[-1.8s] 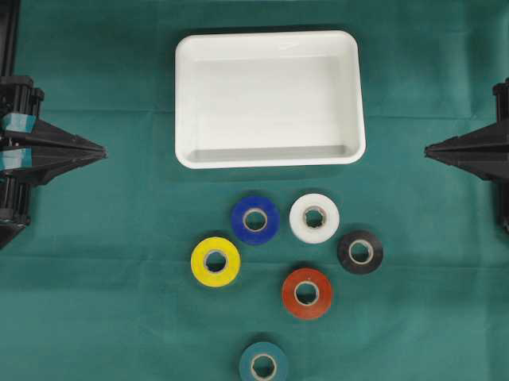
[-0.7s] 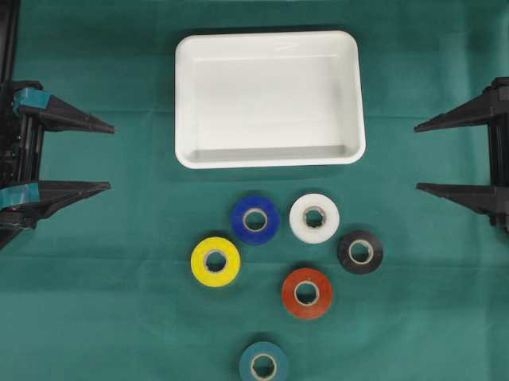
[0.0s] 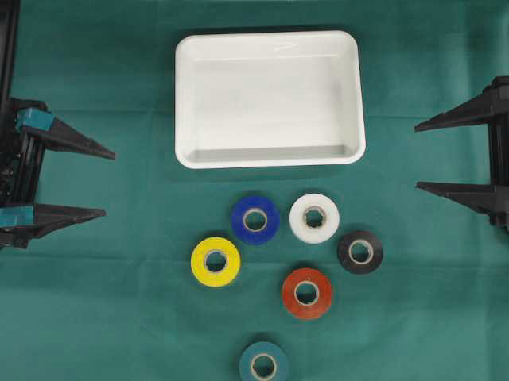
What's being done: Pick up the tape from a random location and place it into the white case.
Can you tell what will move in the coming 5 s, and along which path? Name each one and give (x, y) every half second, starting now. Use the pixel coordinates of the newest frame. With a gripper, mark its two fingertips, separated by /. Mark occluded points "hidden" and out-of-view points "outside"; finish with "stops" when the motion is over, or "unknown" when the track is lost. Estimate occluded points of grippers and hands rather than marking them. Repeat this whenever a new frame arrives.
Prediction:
robot's left gripper: (117, 153)/(104, 220) (119, 155)/(105, 223) (173, 163)/(162, 231) (248, 176)/(239, 243) (267, 180)/(259, 247) (261, 184)/(257, 246) (260, 185)/(258, 245) (262, 185)/(259, 245) (262, 185)/(259, 245) (262, 185)/(259, 244) (258, 189)/(257, 247)
robot's right gripper: (425, 192)/(418, 122) (424, 191)/(418, 120) (422, 192)/(416, 122) (422, 192)/(415, 122) (421, 192)/(415, 122) (421, 193)/(414, 122) (415, 194)/(409, 125) (413, 195)/(408, 126) stops

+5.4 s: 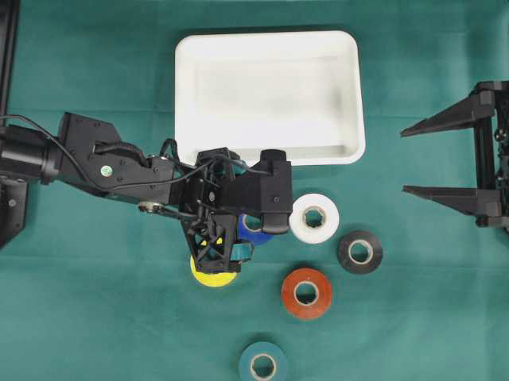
blue tape roll: (255, 220) (255, 220) (255, 220) (255, 220) (255, 223) (254, 225) (249, 218) (243, 205) (237, 198) stops
robot's left gripper: (252, 199)/(252, 252) (255, 211)/(255, 261) (259, 216)/(258, 264) (259, 223)/(258, 258) (259, 235)/(258, 247) (256, 239)/(256, 251) (256, 229)/(255, 242) (247, 216)/(246, 231) (236, 209)/(234, 225) stops

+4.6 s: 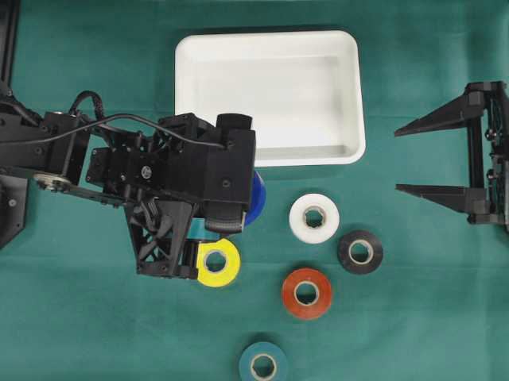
blue tape roll: (236, 198) (236, 198) (236, 190) (231, 151) (232, 100) (250, 78) (269, 57) (287, 66) (285, 67) (284, 67) (275, 73)
robot's left gripper: (236, 209)/(234, 225) (236, 209)/(234, 225) (234, 209)/(232, 225) (234, 165)/(235, 180) (222, 82)/(225, 96) (222, 69)/(225, 82) (275, 66)/(278, 80) (294, 75)/(296, 88) (291, 76)/(293, 89) (291, 75)/(293, 89) (282, 81)/(284, 94)

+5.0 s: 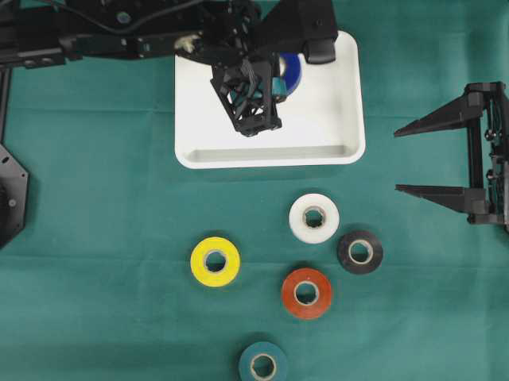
blue tape roll: (275, 73) (269, 91) (265, 96) (265, 97) (264, 103) (263, 105) (263, 106) hidden hidden (263, 106) (263, 106)
robot's left gripper: (282, 81)/(284, 94) (275, 100)/(277, 111) (271, 107)/(273, 118) (272, 107)/(275, 118) (265, 91)/(274, 135) (263, 86)/(272, 128) (263, 64)/(272, 110) (277, 121)/(279, 170) (261, 125)/(261, 175) (215, 109)/(216, 165) (148, 106)/(148, 164)

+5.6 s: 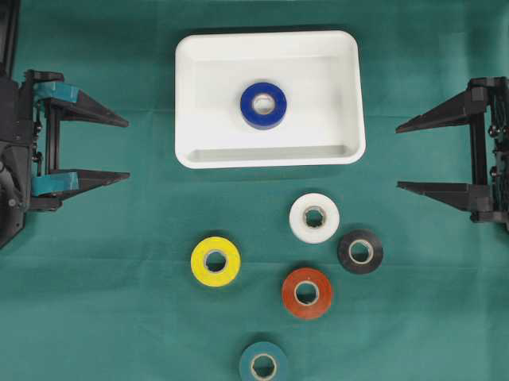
robot's right gripper: (403, 190)/(399, 124) (402, 191)/(399, 125) (404, 201)/(398, 136) (424, 262)/(403, 195) (425, 273)/(402, 207) (425, 275)/(401, 209) (400, 302)/(374, 236) (344, 335)/(317, 269) outside/(241, 316) outside/(237, 317) (264, 368)/(250, 306)

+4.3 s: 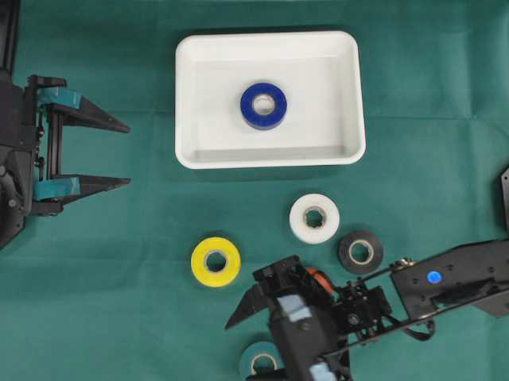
robot's right gripper: outside/(231, 320) (261, 370)/(247, 307) (264, 367)/(251, 305) (265, 367)/(251, 305) (265, 367)/(251, 304) (264, 367)/(251, 307) (265, 365)/(254, 309) (262, 370)/(252, 317) (260, 364)/(254, 322) (258, 352)/(255, 333) (258, 352)/(255, 333)

